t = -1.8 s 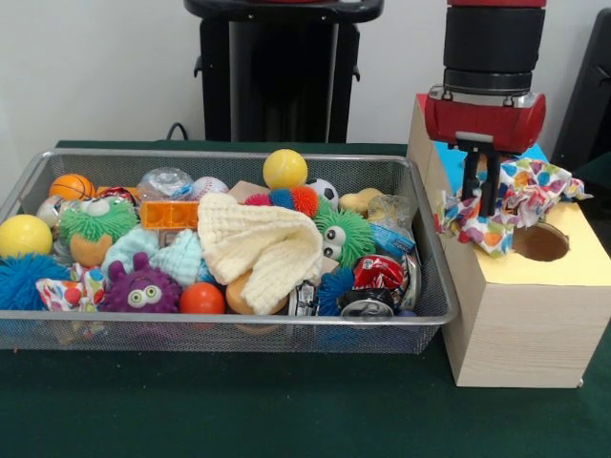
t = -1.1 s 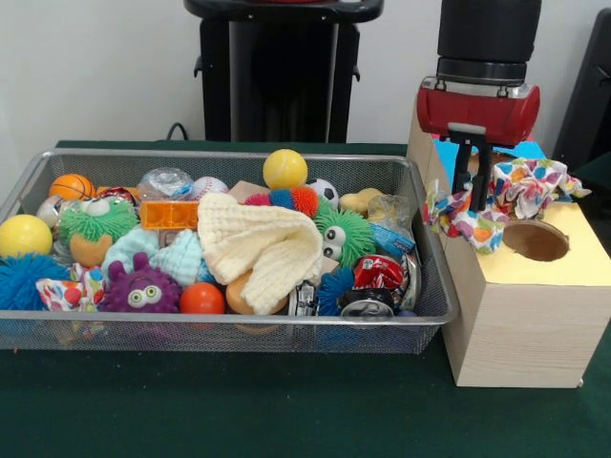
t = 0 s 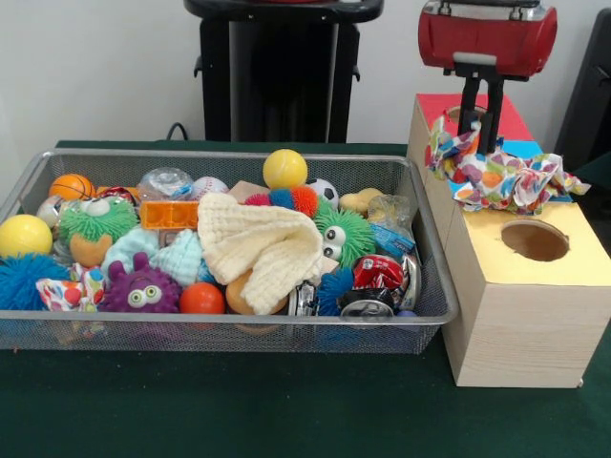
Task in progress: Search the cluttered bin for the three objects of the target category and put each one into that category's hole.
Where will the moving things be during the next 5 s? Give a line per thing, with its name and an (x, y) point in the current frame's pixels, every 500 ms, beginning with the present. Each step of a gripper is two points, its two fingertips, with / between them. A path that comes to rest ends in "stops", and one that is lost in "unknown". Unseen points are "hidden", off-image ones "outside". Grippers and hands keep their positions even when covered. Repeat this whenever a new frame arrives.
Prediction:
crumpled polka-dot paper: (470, 156) (478, 143) (486, 125) (512, 146) (537, 167) (545, 173) (542, 178) (532, 183) (524, 187) (531, 194) (551, 203)
gripper: (465, 149)/(465, 149) (473, 135)/(473, 135) (479, 115)/(479, 115) (502, 133)/(502, 133) (529, 153)/(529, 153) (539, 158)/(539, 158) (533, 162)/(533, 162) (522, 173)/(522, 173) (512, 175)/(512, 175) (522, 184)/(522, 184) (541, 192)/(541, 192)

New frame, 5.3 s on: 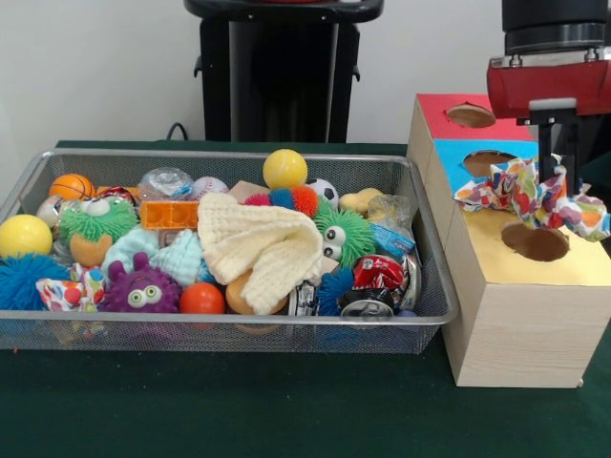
crumpled polka-dot paper: (559, 205) (549, 217) (541, 224) stops
gripper: (550, 194)/(550, 194) (541, 206)/(541, 206) (532, 214)/(532, 214) (529, 213)/(529, 213) (549, 214)/(504, 212) (544, 213)/(499, 211) (547, 201)/(503, 200) (559, 169)/(514, 169) (559, 150)/(514, 150) (477, 151)/(433, 149) (334, 166)/(293, 160)

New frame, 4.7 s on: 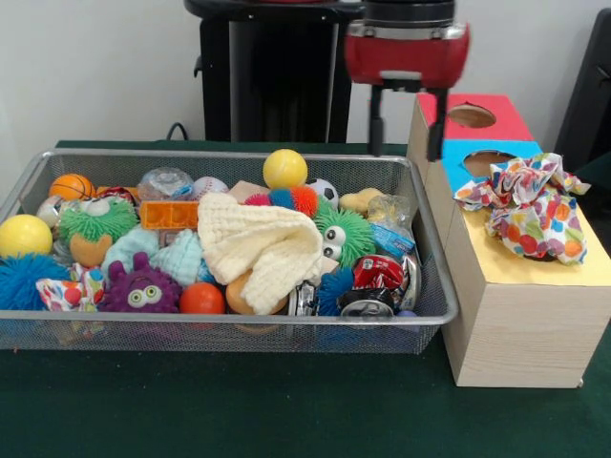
gripper: (414, 158)/(372, 154) (297, 169)/(257, 163) (265, 172)/(225, 166) (254, 180)/(213, 176) (208, 188)/(168, 185) (160, 203)/(122, 201) (160, 210)/(119, 210) (160, 210)/(119, 210) (134, 221)/(93, 222) (77, 255)/(34, 258) (62, 272)/(19, 275)

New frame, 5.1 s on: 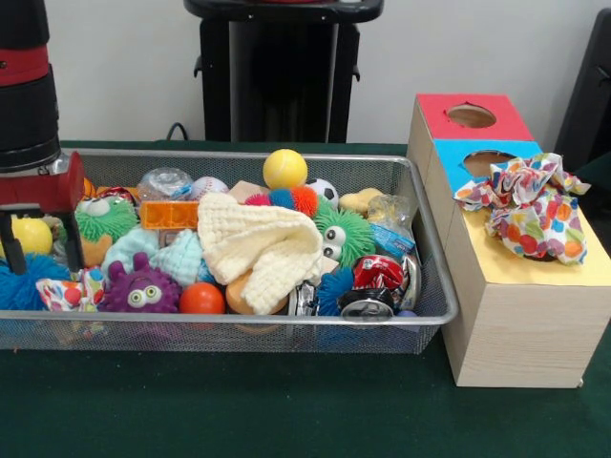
crumpled polka-dot paper: (74, 300) (74, 300) (74, 300) (74, 300) (74, 300) (74, 300) (74, 300) (74, 300) (78, 297) (86, 295) (88, 296)
gripper: (65, 275)/(21, 278) (77, 285)/(32, 289) (86, 294)/(42, 298) (105, 299)/(64, 303) (115, 296)/(75, 301) (109, 292)/(69, 297) (89, 289)/(48, 293) (82, 290)/(42, 295) (101, 291)/(63, 297) (104, 295)/(68, 301) (88, 298)/(88, 298)

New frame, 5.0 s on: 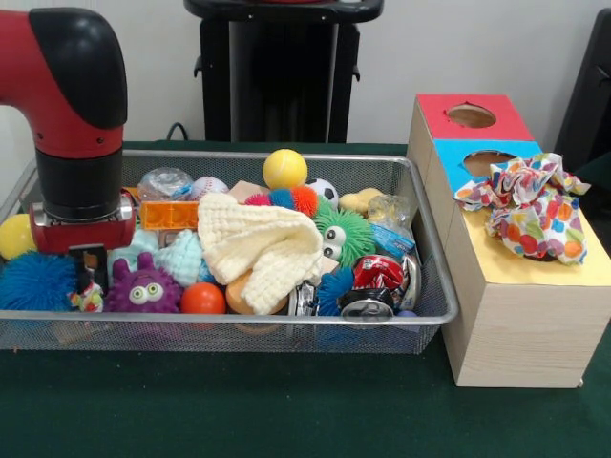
crumpled polka-dot paper: (88, 296) (93, 289) (129, 239) (199, 166) (277, 120) (388, 111) (464, 112) (455, 108) (398, 108) (391, 109) (430, 111)
blue googly-eyed puffer ball: (37, 288) (40, 287) (66, 288) (84, 281) (157, 237) (343, 231) (402, 234) (412, 251) (369, 260) (362, 261) (395, 256)
yellow smiley ball: (24, 239) (24, 239) (23, 260) (24, 297) (20, 308) stops
crushed black soda can: (367, 307) (367, 307) (367, 307) (367, 307) (367, 307) (401, 296) stops
gripper: (88, 299)/(88, 299) (91, 288)/(91, 288) (130, 224)/(130, 224) (193, 152)/(193, 152) (276, 110)/(276, 110) (374, 103)/(374, 103) (466, 102)/(466, 102) (442, 97)/(442, 97) (380, 98)/(380, 98) (374, 100)/(374, 100) (425, 95)/(425, 95)

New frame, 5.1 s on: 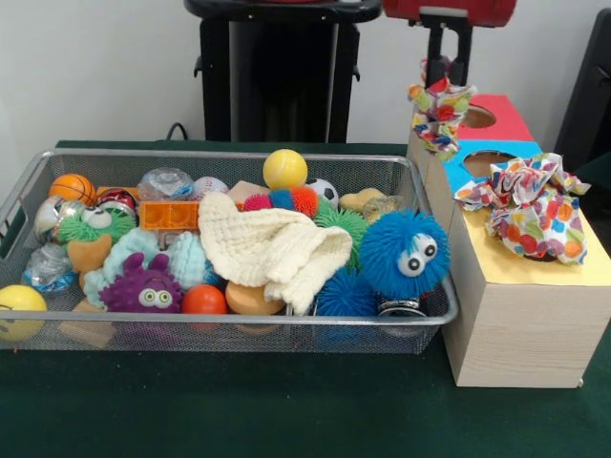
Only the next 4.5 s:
crumpled polka-dot paper: (440, 112) (470, 129) (465, 137) (483, 137) (532, 144) (548, 151) (554, 158) (532, 181) (524, 187) (527, 187)
blue googly-eyed puffer ball: (404, 255) (417, 258) (420, 260) (424, 262) (431, 268) (432, 275) (432, 283) (431, 281) (431, 276) (432, 274)
gripper: (442, 101)/(442, 101) (476, 120)/(476, 120) (459, 124)/(459, 124) (488, 123)/(488, 123) (537, 126)/(537, 126) (558, 133)/(558, 133) (550, 144)/(550, 144) (529, 163)/(529, 163) (526, 169)/(526, 169) (529, 168)/(529, 168)

